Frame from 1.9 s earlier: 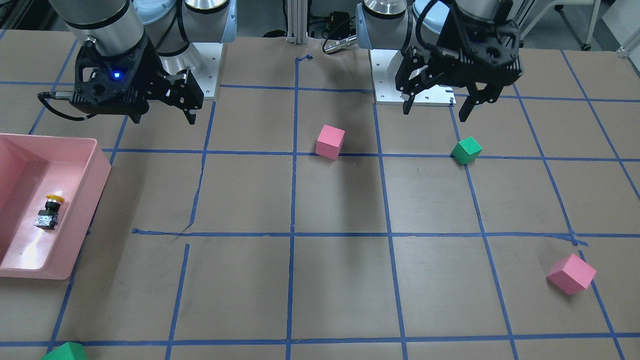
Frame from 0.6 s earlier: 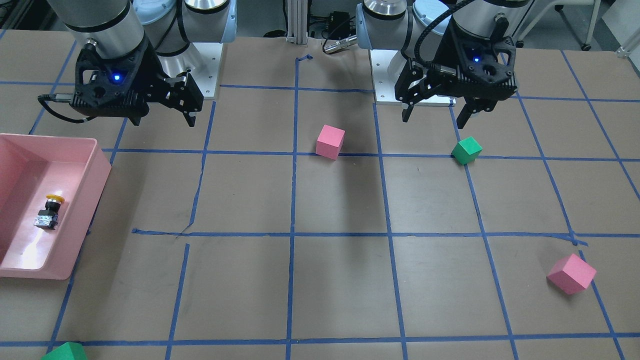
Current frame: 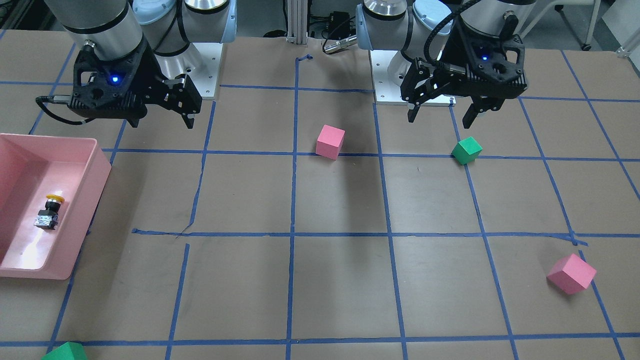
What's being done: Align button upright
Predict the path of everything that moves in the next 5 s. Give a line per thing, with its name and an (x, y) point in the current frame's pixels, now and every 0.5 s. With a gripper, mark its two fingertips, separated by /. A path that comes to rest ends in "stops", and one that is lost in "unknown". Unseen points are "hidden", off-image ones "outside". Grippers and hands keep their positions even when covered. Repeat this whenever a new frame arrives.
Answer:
robot's right gripper: (190, 126)/(140, 124) (166, 132)/(115, 130) (120, 139)/(70, 137) (77, 143)/(28, 140) (53, 153)/(7, 149) (41, 165)/outside (36, 183)/outside (39, 196)/(1, 190) (48, 202)/(12, 195) (56, 205)/(23, 199) (65, 205)/(32, 200)

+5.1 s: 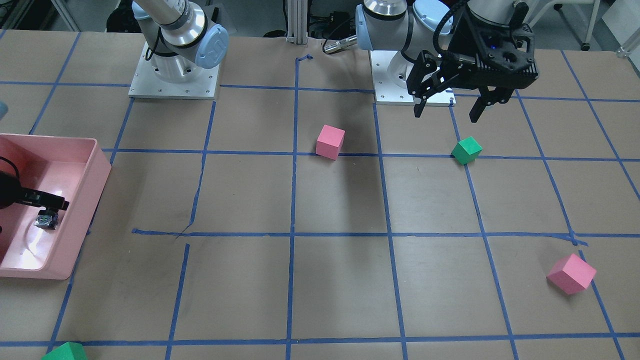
yellow-capped push button: (49, 212) (49, 212) (48, 212) (37, 204) (25, 196) (26, 192) (59, 199) (93, 205) (135, 211) (166, 218) (197, 226)
robot's right gripper: (66, 206)/(34, 200) (72, 207)/(40, 201) (70, 204)/(51, 201) (63, 202)/(48, 199) (46, 190)/(30, 187) (38, 178)/(21, 175) (65, 185)/(48, 182) (117, 194)/(100, 191) (156, 199)/(140, 196) (190, 206)/(173, 203) (216, 214)/(199, 212)

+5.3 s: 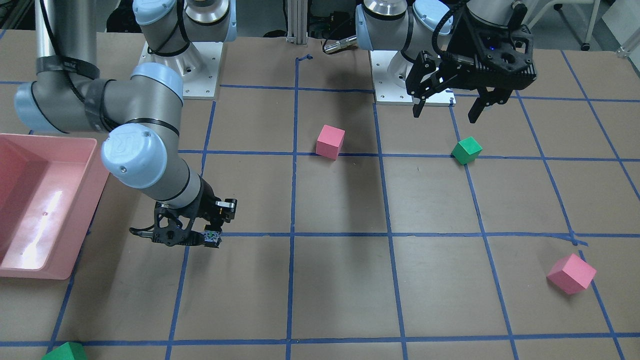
yellow-capped push button: (213, 230) (236, 241) (260, 251) (284, 260) (297, 264) (303, 266) stops
robot's left gripper: (468, 121)/(417, 117) (468, 121)/(417, 117) (469, 121)/(418, 117) (469, 121)/(418, 117) (471, 122)/(420, 118) (474, 122)/(423, 118) (474, 119)/(424, 116) (480, 118)/(428, 116) (484, 116)/(432, 115) (485, 124)/(433, 123) (467, 142)/(419, 141)
robot's right gripper: (228, 218)/(212, 216) (252, 228)/(236, 227) (271, 238)/(255, 237) (296, 247)/(279, 247) (311, 254)/(295, 254) (313, 254)/(297, 255) (317, 254)/(293, 257) (320, 252)/(289, 256) (318, 242)/(283, 247) (301, 221)/(263, 224) (250, 192)/(209, 195)

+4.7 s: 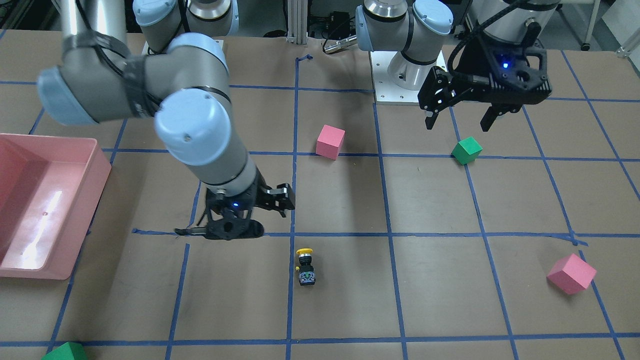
robot's left gripper: (480, 130)/(429, 129) (450, 153)/(403, 155) (397, 177)/(354, 178) (375, 203)/(334, 202) (363, 228)/(323, 228) (349, 243)/(310, 246) (334, 253)/(296, 255) (327, 258)/(290, 260) (320, 259)/(290, 260) (314, 260)/(293, 261) (309, 261)/(292, 261)
robot's right gripper: (281, 212)/(242, 214) (227, 175)/(181, 179) (198, 150)/(147, 156) (192, 145)/(139, 150) (183, 134)/(130, 138) (184, 128)/(130, 132) (186, 127)/(133, 131) stops

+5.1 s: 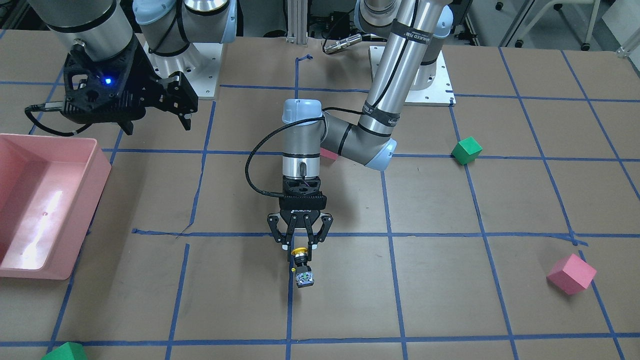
yellow-capped push button: (302, 268) (300, 255) (298, 243) (296, 236) (292, 226) stops
robot's left gripper: (309, 261)/(292, 262) (307, 250)/(290, 252) (303, 235)/(287, 237) (300, 225)/(285, 229) (298, 213)/(284, 219) (296, 214)/(283, 220) (303, 211)/(280, 222) (323, 214)/(290, 228) (377, 195)/(336, 201) (416, 158)/(368, 159) (430, 127)/(378, 126)

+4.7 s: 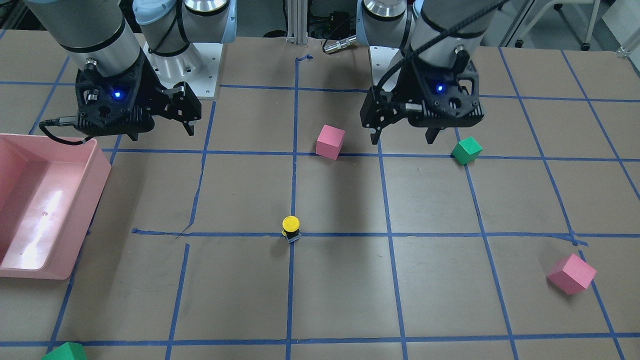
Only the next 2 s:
robot's left gripper: (425, 143)/(374, 144) (434, 123)/(380, 121) (435, 137)/(383, 134) (430, 155)/(380, 151) (434, 144)/(384, 141)

